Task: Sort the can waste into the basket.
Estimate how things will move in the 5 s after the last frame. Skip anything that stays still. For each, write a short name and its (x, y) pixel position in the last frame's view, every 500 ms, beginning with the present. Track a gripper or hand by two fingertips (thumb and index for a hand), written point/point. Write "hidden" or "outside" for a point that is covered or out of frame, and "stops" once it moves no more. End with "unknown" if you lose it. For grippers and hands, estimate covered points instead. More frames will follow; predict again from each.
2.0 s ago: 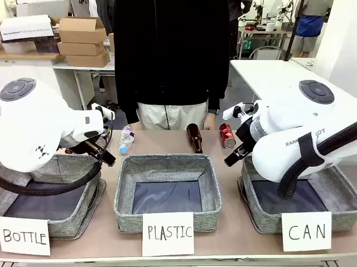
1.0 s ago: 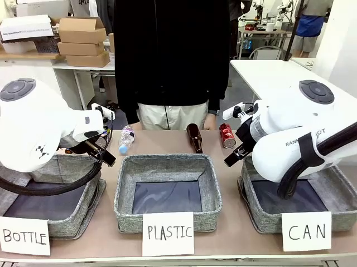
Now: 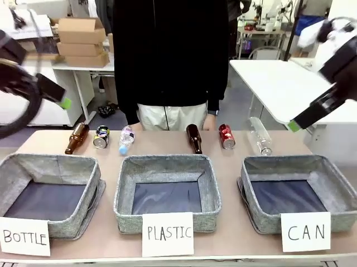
dark brown glass bottle: (195, 137) (195, 137) (195, 137) (186, 122) (174, 59) (161, 15) (139, 17) (63, 135) (54, 192) (56, 199) (56, 199)
hand on the left: (140, 131)/(135, 135) (140, 131)/(135, 135) (139, 131)/(134, 135) (138, 131)/(132, 135) (144, 126)/(140, 131) (155, 75)/(152, 83) (151, 30)/(146, 37) (79, 138)/(53, 135) (67, 192)/(35, 193) (116, 113)/(108, 121) (132, 123)/(127, 128)
hand on the right: (204, 130)/(208, 133) (204, 130)/(208, 133) (189, 107)/(192, 117) (179, 116)/(191, 124) (175, 51)/(175, 62) (173, 19)/(167, 35) (181, 89)/(184, 99) (199, 124)/(203, 126) (202, 128)/(205, 129) (201, 129)/(205, 132) (196, 129)/(200, 131)
robot's left gripper: (67, 105)/(38, 98) (39, 99)/(33, 111) (12, 68)/(32, 105) (12, 61)/(32, 100) (11, 64)/(31, 103) (11, 64)/(31, 103) outside outside outside outside outside
robot's right gripper: (320, 107)/(294, 125) (352, 119)/(341, 112) outside outside outside stops

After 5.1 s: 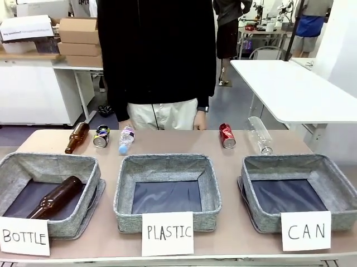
crushed black and green can: (102, 137) (102, 137) (102, 137) (102, 137) (102, 137) (102, 137) (102, 137) (102, 137) (101, 137) (91, 129) (49, 122)
large clear plastic bottle: (261, 136) (261, 136) (261, 136) (261, 136) (261, 136) (261, 136) (238, 109) (181, 43) (172, 42) (161, 162) (167, 187)
hand on the left: (133, 131)/(128, 135) (132, 131)/(126, 135) (135, 131)/(130, 135) (140, 131)/(135, 135) (140, 131)/(135, 135) (140, 131)/(135, 135) (140, 131)/(135, 135) (140, 131)/(135, 135) (140, 131)/(135, 135) (139, 130)/(134, 134) (137, 130)/(132, 134)
hand on the right: (195, 129)/(199, 131) (195, 129)/(199, 130) (195, 129)/(199, 131) (198, 125)/(201, 129) (201, 116)/(202, 121) (228, 126)/(240, 128) (231, 108)/(243, 113) (189, 43)/(181, 56) (186, 41)/(166, 47) (164, 136)/(175, 154) (171, 121)/(179, 136)
robot's left gripper: outside (100, 115)/(81, 128) (106, 129)/(85, 131) (113, 134)/(95, 134) (122, 130)/(105, 130) (118, 128)/(99, 128) (115, 136)/(95, 137) (111, 139)/(97, 139) (108, 141)/(99, 141) (105, 132)/(96, 133) (62, 116)/(54, 117)

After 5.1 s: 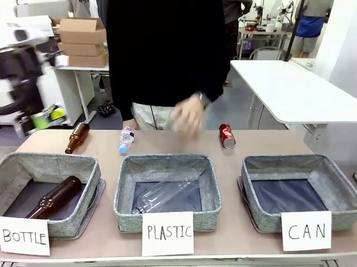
crushed black and green can: (41, 120) (31, 140) (98, 122) (219, 106) (243, 134) (266, 162) (286, 187) (292, 196) (300, 183) stops
small plastic bottle with blue cap: (127, 139) (127, 139) (127, 139) (127, 139) (127, 139) (127, 139) (127, 139) (134, 129) (155, 89) hidden (163, 18)
hand on the left: (137, 130)/(132, 134) (135, 131)/(130, 135) (134, 131)/(129, 135) (132, 128)/(127, 132) (133, 123)/(126, 126) (133, 117)/(124, 120) (135, 118)/(122, 121) (142, 129)/(125, 132) (160, 91)/(148, 101) outside (154, 7)/(163, 21)
hand on the right: (172, 117)/(180, 132) (189, 111)/(189, 115) (195, 129)/(199, 131) (194, 127)/(198, 130) (196, 128)/(200, 131) (197, 128)/(201, 131) (198, 129)/(202, 132) (198, 129)/(202, 132) (197, 129)/(202, 132) outside (197, 131)/(201, 135)
robot's left gripper: (48, 125)/(42, 125) (33, 152)/(29, 150) (88, 131)/(83, 131) (247, 125)/(234, 124) (305, 190)/(291, 182) (309, 192)/(295, 183) (301, 190)/(285, 179) (305, 191)/(283, 175) (289, 192)/(264, 171) (171, 126)/(152, 122) (67, 101)/(55, 120)

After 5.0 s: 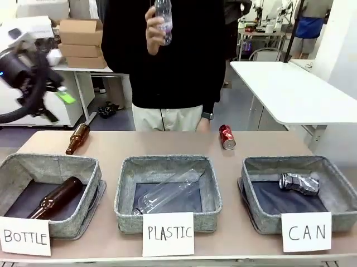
amber glass bottle: (78, 137) (78, 137) (78, 137) (78, 137) (78, 137) (78, 137) (78, 137) (122, 92) (154, 37) (114, 76) (46, 166)
small plastic bottle with blue cap: (163, 18) (149, 92) (136, 188) (138, 195) stops
hand on the left: (154, 7)/(163, 21) (156, 85)/(146, 97) (149, 154)/(133, 162) (147, 113)/(137, 123) (142, 119)/(134, 126) (136, 125)/(131, 130) (111, 133)/(97, 135) (132, 92)/(117, 97) (163, 33)/(156, 39) (121, 69)/(106, 78) (51, 166)/(27, 170)
robot's left gripper: (67, 101)/(55, 120) (26, 77)/(32, 108) (33, 82)/(36, 111) stops
robot's right gripper: outside outside outside outside (328, 110)/(318, 86) (304, 108)/(290, 93) (277, 105)/(263, 93) (249, 111)/(234, 104) (241, 125)/(222, 122) (242, 129)/(223, 126) (238, 133)/(219, 131)

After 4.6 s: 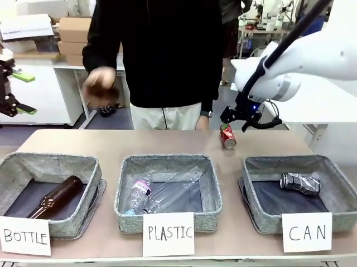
amber glass bottle: (100, 94) (32, 184) (35, 191) (38, 198) stops
red cola can: (227, 136) (227, 136) (228, 136) (230, 136) (238, 128) (273, 140) (288, 159) (293, 182) (287, 201) stops
hand on the left: (107, 87)/(89, 97) (37, 186)/(12, 189) (84, 145)/(71, 148) (132, 103)/(131, 108) (135, 126)/(131, 130) (132, 130)/(127, 134) (132, 131)/(127, 134) (134, 131)/(128, 135) stops
robot's right gripper: (242, 131)/(223, 128) (237, 134)/(218, 133) (228, 140)/(225, 140) (229, 140)/(226, 141) (237, 134)/(227, 134) (284, 149)/(275, 150) (307, 175)/(299, 176) (305, 169)/(295, 171) (306, 164)/(292, 165) (299, 122)/(300, 101) (296, 126)/(295, 104)

